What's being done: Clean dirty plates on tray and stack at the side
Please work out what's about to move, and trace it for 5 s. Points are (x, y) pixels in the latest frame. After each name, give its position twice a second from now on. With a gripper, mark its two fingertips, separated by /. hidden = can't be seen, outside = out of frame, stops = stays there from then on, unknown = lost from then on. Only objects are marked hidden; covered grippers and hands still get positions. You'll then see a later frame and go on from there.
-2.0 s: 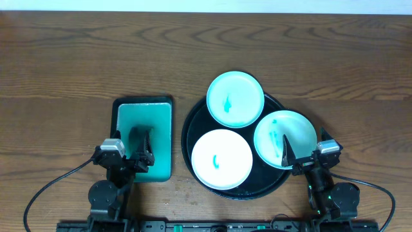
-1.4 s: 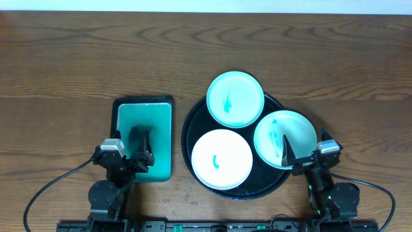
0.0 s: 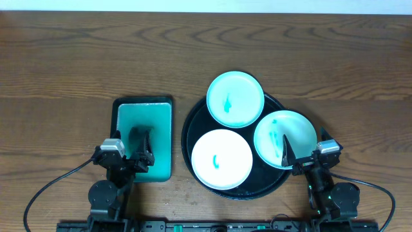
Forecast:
green and yellow sponge: (141, 147) (141, 147) (141, 147) (141, 147) (141, 147) (141, 147) (140, 141) (167, 137) (207, 138) (215, 152) (216, 150)
robot's left gripper: (121, 128)/(148, 130) (119, 128)/(147, 130) (115, 125)/(143, 125) (113, 107)/(143, 102) (113, 125)/(138, 117) (137, 134)/(149, 131) (143, 136)/(144, 135) (153, 121)/(155, 121) (222, 132)/(223, 132) (209, 147)/(211, 147) (226, 134)/(227, 134)
robot's right gripper: (285, 136)/(319, 129) (286, 136)/(320, 129) (281, 138)/(314, 127) (281, 116)/(313, 112) (249, 134)/(275, 130) (249, 153)/(269, 151) (246, 159)/(259, 157) (248, 158)/(248, 158) stops

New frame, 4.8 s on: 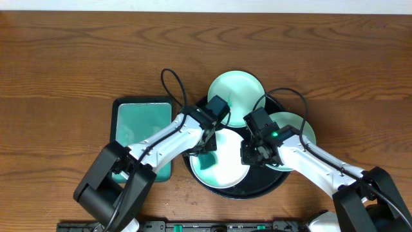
white plate: (220, 159) (219, 155) (220, 157) (220, 156) (206, 136) (192, 116) (167, 99) (148, 98) (147, 89) (162, 94) (192, 102)
mint green plate: (236, 99) (245, 98) (240, 98) stops
green and yellow sponge: (207, 153) (230, 147) (225, 165) (202, 148) (181, 144) (160, 139) (143, 135) stops
robot's left gripper: (205, 144)/(206, 144) (244, 140)/(245, 140) (235, 159)/(236, 159) (202, 139)/(204, 139) (148, 110)/(149, 110) (129, 123)/(150, 116) (106, 116)/(134, 109) (102, 125)/(132, 119) stops
robot's right gripper: (249, 158)/(249, 158) (248, 157)/(248, 157) (249, 157)/(249, 157) (249, 157)/(249, 157) (249, 155)/(249, 155) (253, 133)/(253, 133) (196, 87)/(196, 87) (172, 91)/(172, 91) (173, 84)/(173, 84) (183, 87)/(183, 87) (230, 90)/(230, 90)

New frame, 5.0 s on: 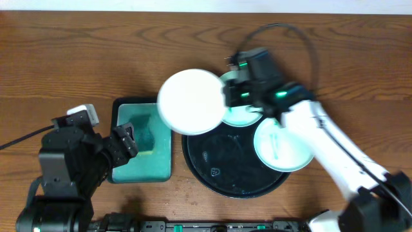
white plate: (192, 102) (265, 114) (338, 126) stops
mint green plate: (239, 98) (239, 98) (239, 98) (239, 98) (239, 98) (229, 113) (218, 129) (213, 134) (211, 138) stops
green and yellow sponge: (143, 135) (143, 135) (143, 135) (144, 136) (140, 131) (141, 125) (156, 119) (208, 121) (200, 133) (200, 135) (191, 138)
robot's left gripper: (104, 126)/(134, 120) (120, 126)/(147, 117) (119, 128)/(145, 119) (138, 132)/(150, 128) (142, 126)/(143, 126) (131, 118)/(133, 118) (158, 111)/(159, 111) (220, 119)/(221, 119) (197, 130)/(198, 131) (224, 136)/(225, 136) (208, 149)/(210, 149)
robot's right gripper: (230, 90)/(230, 90) (363, 127)/(363, 127) (347, 127)/(358, 141) (282, 112)/(296, 114) (270, 96)/(284, 96) (262, 103)/(262, 103) (245, 133)/(245, 133) (242, 137)/(242, 137) (238, 140)/(238, 140) stops

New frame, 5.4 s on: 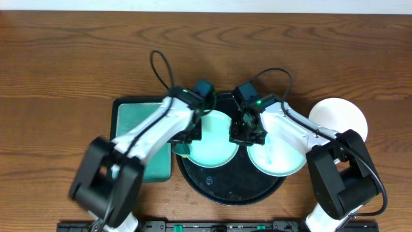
mint green plate: (210, 139) (211, 139) (198, 131) (151, 104) (139, 99) (150, 94) (164, 103) (302, 94) (338, 117) (339, 125) (338, 124)
green and yellow sponge: (185, 140) (148, 124) (138, 140) (138, 140) (138, 140) hidden (138, 140) stops
robot's left gripper: (186, 135)/(188, 136) (143, 120)/(145, 119) (126, 124)/(145, 117) (102, 128)/(130, 123) (100, 134)/(128, 128) (100, 134)/(128, 128) (100, 133)/(128, 128) (99, 131)/(128, 126) (104, 128)/(132, 123) (112, 124)/(138, 118) (112, 131)/(139, 125)
robot's right gripper: (238, 142)/(238, 142) (239, 137)/(240, 137) (230, 116)/(230, 116) (179, 92)/(179, 92) (161, 90)/(161, 90) (165, 87)/(165, 87) (190, 86)/(190, 86) (343, 97)/(343, 97) (367, 141)/(375, 157) (327, 131)/(344, 142) (308, 151)/(324, 160)

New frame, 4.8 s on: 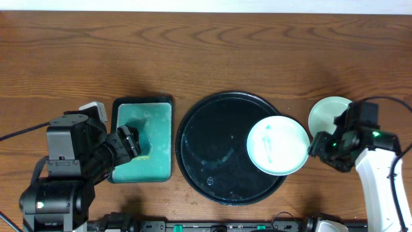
mint green plate: (278, 146) (273, 143) (258, 140) (239, 141) (239, 141) (237, 141) (233, 142) (231, 142) (229, 141) stops
green and yellow sponge: (138, 140) (138, 140) (138, 140) (138, 140) (138, 141) (150, 136) (180, 123) (213, 129) (226, 138) (225, 141) (213, 145)
robot's left gripper: (112, 131)/(139, 125) (112, 132)/(139, 125) (115, 131)/(141, 124) (116, 135)/(138, 127) (133, 135)/(146, 129) (136, 128)/(138, 127) (172, 109)/(174, 109) (236, 126)/(237, 126) (208, 132)/(209, 132) (247, 143)/(249, 143) (218, 147)/(220, 147)
robot's right gripper: (310, 149)/(327, 158) (307, 151)/(307, 151) (279, 143)/(279, 143) (267, 141)/(274, 143) (270, 130)/(278, 130) (265, 129)/(278, 129) (259, 141)/(259, 141) (259, 141)/(259, 141) (254, 141)/(254, 141) stops

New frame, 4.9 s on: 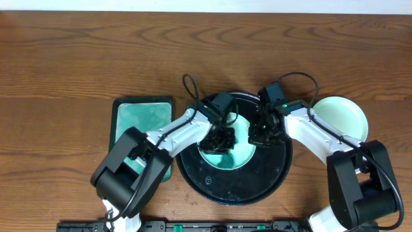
mint green plate: (227, 141) (226, 140) (226, 140) (227, 140) (235, 130) (236, 106) (213, 101) (186, 100) (158, 99) (247, 113) (337, 126)
green and yellow sponge: (220, 148) (183, 133) (140, 128) (140, 137) (137, 134) stops
robot's left gripper: (232, 149)/(233, 149) (180, 123)/(182, 122) (137, 119)/(139, 118) (131, 124)/(146, 119) (155, 121)/(174, 118) (133, 127)/(153, 123) (107, 135)/(127, 126) (106, 135)/(127, 127) (106, 135)/(127, 127) (110, 130)/(131, 124) (111, 129)/(132, 122)
robot's right gripper: (255, 142)/(255, 142) (255, 142)/(255, 142) (255, 142)/(255, 142) (255, 144)/(255, 144) (275, 129)/(275, 129) (282, 112)/(282, 112) (194, 89)/(194, 89) (172, 91)/(172, 91) (186, 93)/(186, 93) (285, 92)/(285, 92) (379, 145)/(380, 146)

